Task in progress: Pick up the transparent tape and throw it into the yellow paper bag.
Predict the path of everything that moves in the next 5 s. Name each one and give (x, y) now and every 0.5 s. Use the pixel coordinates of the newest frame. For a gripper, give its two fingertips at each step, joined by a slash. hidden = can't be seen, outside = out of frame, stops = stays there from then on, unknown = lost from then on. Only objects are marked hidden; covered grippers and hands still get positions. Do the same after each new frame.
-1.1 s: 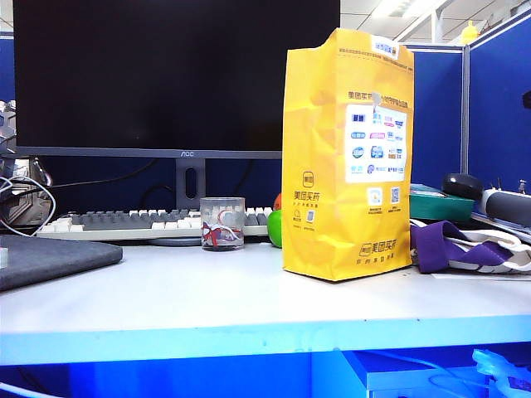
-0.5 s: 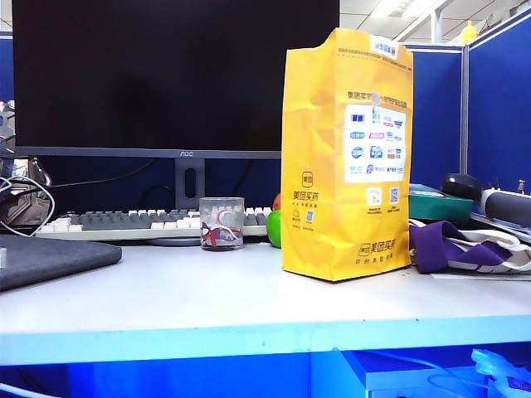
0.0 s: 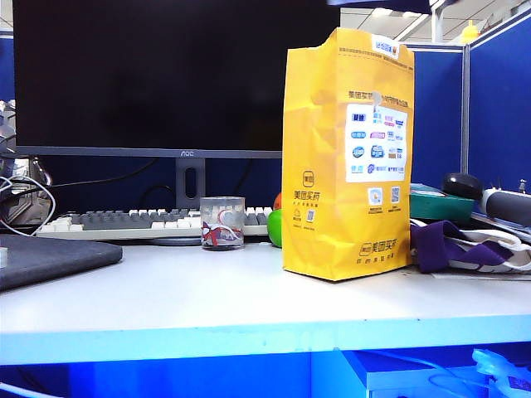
transparent tape roll: (1, 258) (1, 258) (1, 258) (1, 258) (1, 258) (2, 260) (2, 264) (13, 249) (75, 157) (147, 53) hidden
robot's left gripper: outside/(9, 67) outside/(12, 162) outside/(16, 200) outside/(18, 256) outside/(26, 259) outside/(18, 257) outside/(15, 268) outside/(12, 267) (49, 182)/(68, 183) (172, 11)/(186, 6) outside
robot's right gripper: outside outside/(295, 3) outside outside/(244, 31) (237, 69)/(271, 91) (235, 65)/(269, 88) (233, 61)/(267, 84) (233, 61)/(267, 83) (242, 57)/(275, 72) outside outside

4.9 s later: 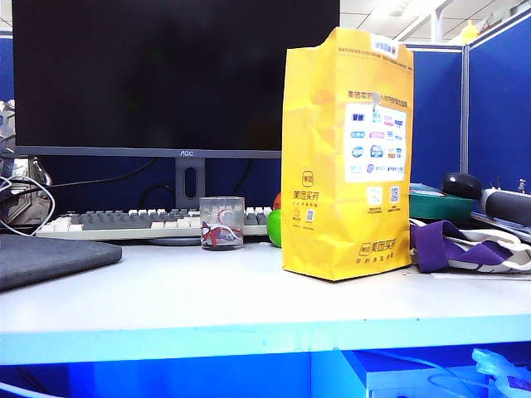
robot's left gripper: outside outside (349, 31)/(368, 12) outside outside outside outside outside outside outside outside
robot's right gripper: outside outside outside outside outside outside outside (461, 3)/(505, 22) (505, 22)/outside (508, 103)/outside outside

